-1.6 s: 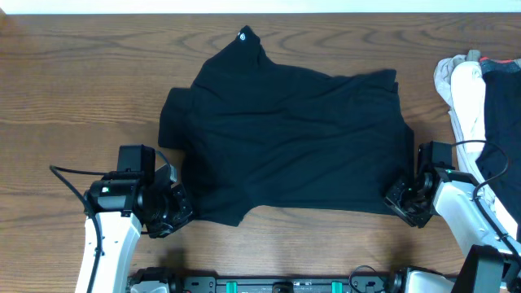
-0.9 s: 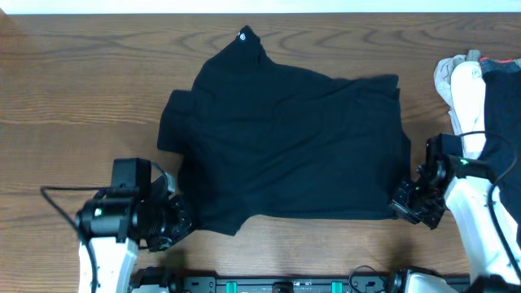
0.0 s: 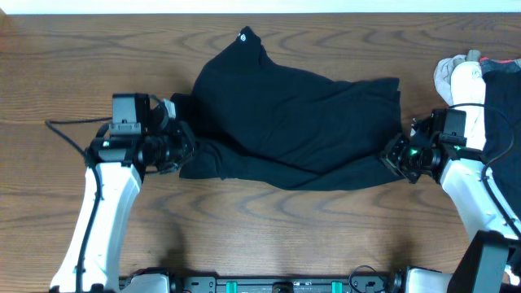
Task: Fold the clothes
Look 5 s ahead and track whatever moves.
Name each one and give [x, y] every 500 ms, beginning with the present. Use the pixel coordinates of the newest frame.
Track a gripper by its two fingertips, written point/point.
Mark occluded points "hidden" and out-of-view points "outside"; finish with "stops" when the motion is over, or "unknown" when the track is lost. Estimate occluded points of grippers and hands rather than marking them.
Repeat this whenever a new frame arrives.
robot's left gripper: [201, 142]/[202, 142] [201, 127]/[201, 127] [195, 119]/[195, 119] [184, 115]/[201, 108] [170, 155]/[190, 145] [180, 152]/[195, 149] [188, 158]/[189, 158] [177, 153]/[178, 153] stops
robot's right gripper: [377, 154]/[377, 154] [386, 142]/[386, 142] [394, 139]/[394, 139] [394, 130]/[404, 144] [396, 162]/[412, 181] [397, 167]/[415, 184] [401, 166]/[415, 179] [391, 163]/[408, 172] [380, 154]/[383, 155] [380, 166]/[392, 172] [396, 175]/[396, 175]

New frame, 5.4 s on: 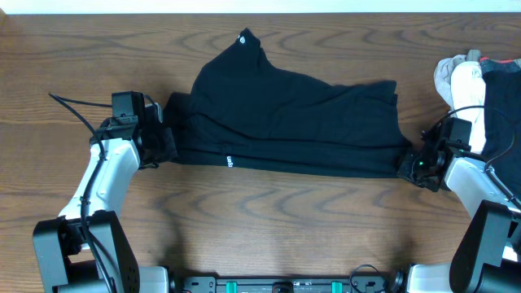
robot's left gripper: [168, 150]/[169, 150] [160, 151]/[172, 147] [209, 152]/[212, 152] [234, 157]/[249, 166] [240, 154]/[241, 155] [240, 127]/[241, 128] [236, 107]/[250, 119] [225, 129]/[232, 132] [226, 157]/[227, 158] [217, 157]/[218, 158] [216, 157]/[217, 157]
robot's right gripper: [401, 170]/[405, 172] [386, 158]/[396, 164] [379, 153]/[389, 159] [367, 135]/[374, 137] [367, 135]/[373, 136] [367, 135]/[373, 136] [367, 136]/[373, 138] [368, 145]/[372, 147] [349, 154]/[350, 154] [354, 162]/[354, 162] [359, 147]/[359, 147]

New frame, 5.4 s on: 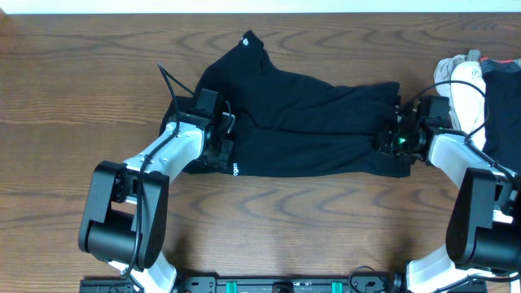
robot's left gripper: [216, 157]/[217, 157] [216, 157]/[217, 157] [215, 157]/[216, 157] [215, 157]/[216, 157] [215, 157]/[216, 157] [208, 156]/[216, 158] [173, 148]/[199, 147] [167, 166]/[193, 159] [183, 166]/[184, 166] stops
robot's right gripper: [375, 143]/[376, 143] [374, 124]/[377, 125] [376, 160]/[376, 160] [396, 129]/[396, 129] [382, 142]/[382, 143] [380, 122]/[386, 124] [372, 164]/[390, 173] [370, 183]/[392, 196] [371, 177]/[398, 195] [389, 166]/[408, 185] [405, 179]/[405, 179]

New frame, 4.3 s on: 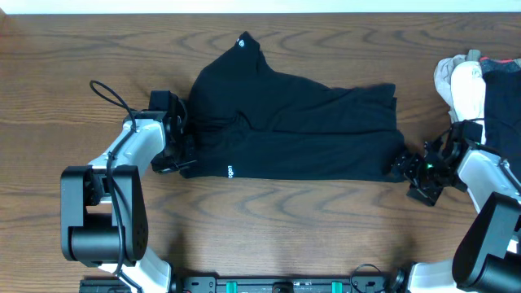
black T-shirt: [277, 125] [277, 125] [280, 135] [284, 147] [286, 152] stops
robot's left gripper: [183, 166]/[184, 166] [183, 166]/[184, 166] [183, 178]/[183, 178] [177, 202]/[189, 198] [168, 131]/[193, 128] [220, 81]/[238, 86] [234, 74]/[248, 79] [226, 74]/[237, 77] [248, 72]/[263, 79] [258, 83]/[258, 83] [249, 96]/[250, 96]
robot's right gripper: [385, 171]/[407, 192] [397, 169]/[403, 175] [418, 192]/[418, 192] [423, 195]/[439, 209] [438, 139]/[458, 159] [411, 126]/[428, 139] [410, 129]/[426, 141] [410, 130]/[426, 143] [411, 132]/[426, 145] stops

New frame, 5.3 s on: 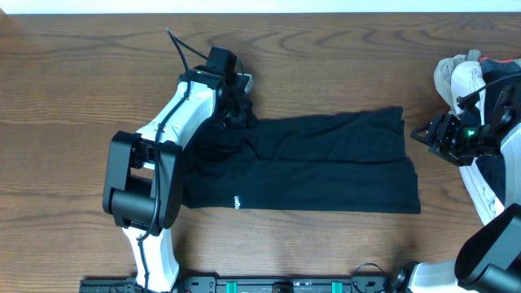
robot's left gripper: [241, 121]/[246, 122] [235, 89]/[250, 93] [235, 98]/[250, 104] [238, 103]/[239, 103] [228, 68]/[229, 69] [213, 101]/[228, 106] [217, 117]/[231, 123] [223, 123]/[223, 124] [215, 95]/[216, 95] [217, 116]/[233, 124] [219, 114]/[233, 121]

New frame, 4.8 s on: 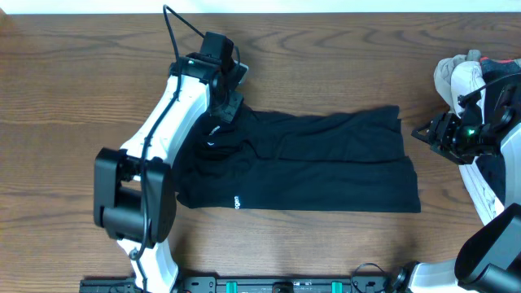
robot's left gripper: [217, 105]/[233, 113] [216, 118]/[227, 123] [217, 118]/[230, 124] [232, 110]/[246, 115] [236, 113]/[251, 118] [246, 120]/[247, 120] [240, 110]/[241, 110] [241, 117]/[242, 118] stops
robot's right gripper: [413, 132]/[430, 145] [413, 133]/[430, 145] [413, 133]/[430, 146] [413, 134]/[429, 147] [412, 135]/[429, 148] [412, 135]/[429, 148] [413, 134]/[429, 147] [410, 116]/[426, 124] [386, 112]/[405, 119] [378, 109]/[391, 114] [375, 110]/[384, 114]

